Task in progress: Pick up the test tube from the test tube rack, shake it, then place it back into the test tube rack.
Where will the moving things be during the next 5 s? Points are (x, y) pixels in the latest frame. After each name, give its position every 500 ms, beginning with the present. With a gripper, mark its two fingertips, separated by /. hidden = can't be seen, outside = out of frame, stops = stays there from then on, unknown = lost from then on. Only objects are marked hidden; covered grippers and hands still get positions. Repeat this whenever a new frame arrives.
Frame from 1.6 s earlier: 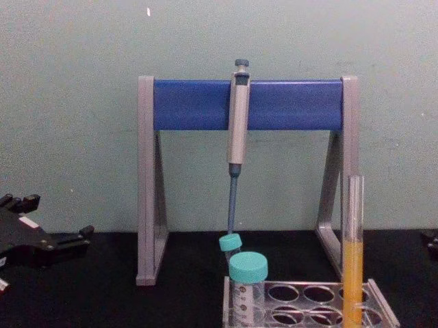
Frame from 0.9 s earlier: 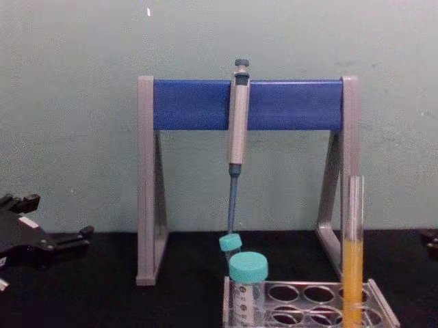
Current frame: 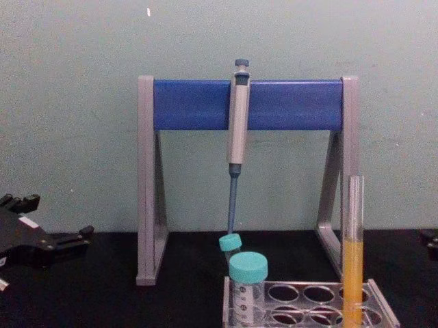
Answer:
robot's right gripper: (427, 236)/outside (428, 236)/outside (422, 260)/outside (405, 276)/outside (358, 255)/(394, 235) (328, 250)/(362, 235) (317, 249)/(352, 236) (319, 248)/(351, 236) (327, 244)/(343, 238) (333, 243)/(341, 240) (334, 240)/(342, 236)

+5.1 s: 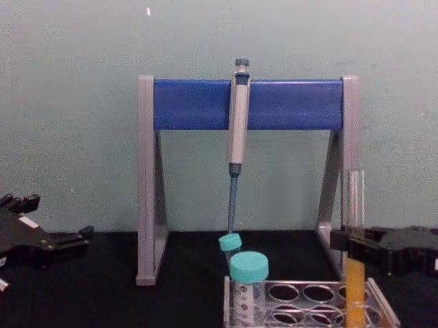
glass test tube with orange liquid: (355, 255) (357, 229) (358, 204) (360, 189) (360, 189) (361, 190) (334, 186) (327, 178) (352, 170) (341, 170) (330, 170)
robot's right gripper: (335, 238)/(343, 234) (333, 227)/(341, 222) (338, 203)/(347, 197) (325, 155)/(333, 150) (301, 149)/(309, 145) (343, 162)/(352, 157) (308, 175)/(316, 170) (301, 155)/(310, 151) (331, 153)/(341, 149) (327, 181)/(336, 176) (287, 162)/(296, 158)

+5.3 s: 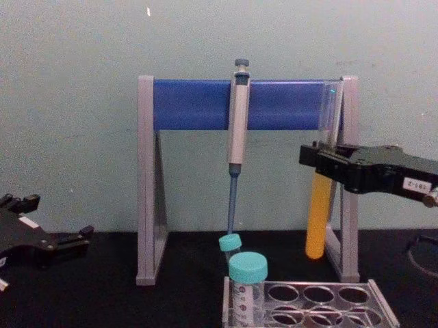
glass test tube with orange liquid: (324, 170) (346, 174) (365, 197) (316, 185) (326, 172) (335, 171) (333, 173) (333, 173) (334, 171) (361, 177) (370, 197)
robot's right gripper: (305, 152)/(314, 149) (329, 156)/(338, 152) (344, 178)/(353, 173) (288, 171)/(297, 167) (306, 152)/(316, 148) (317, 154)/(327, 150) (315, 156)/(325, 153) (315, 155)/(325, 152) (316, 153)/(326, 150) (339, 159)/(349, 155) (348, 180)/(358, 175)

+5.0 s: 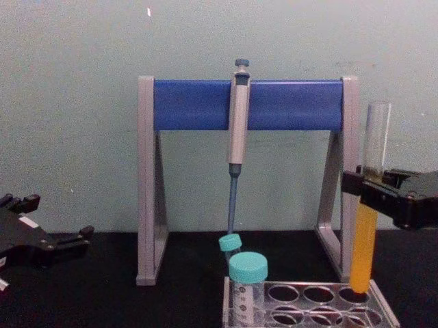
glass test tube with orange liquid: (370, 197) (367, 207) (363, 220) (359, 238) (358, 250) (357, 259) (353, 260) (350, 260) stops
robot's right gripper: (348, 180)/(358, 175) (346, 189)/(357, 185) (343, 202)/(353, 197) (338, 220)/(349, 215) (339, 234)/(349, 229) (337, 244)/(347, 240) (336, 247)/(347, 242) (329, 250)/(350, 241) (319, 255)/(360, 236) (345, 250)/(388, 231) (411, 256)/outside

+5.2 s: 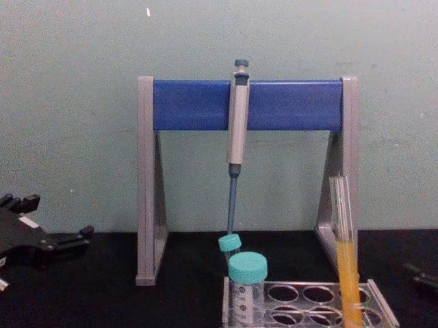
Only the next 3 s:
robot's right gripper: (409, 271)/outside (393, 299)/outside stops

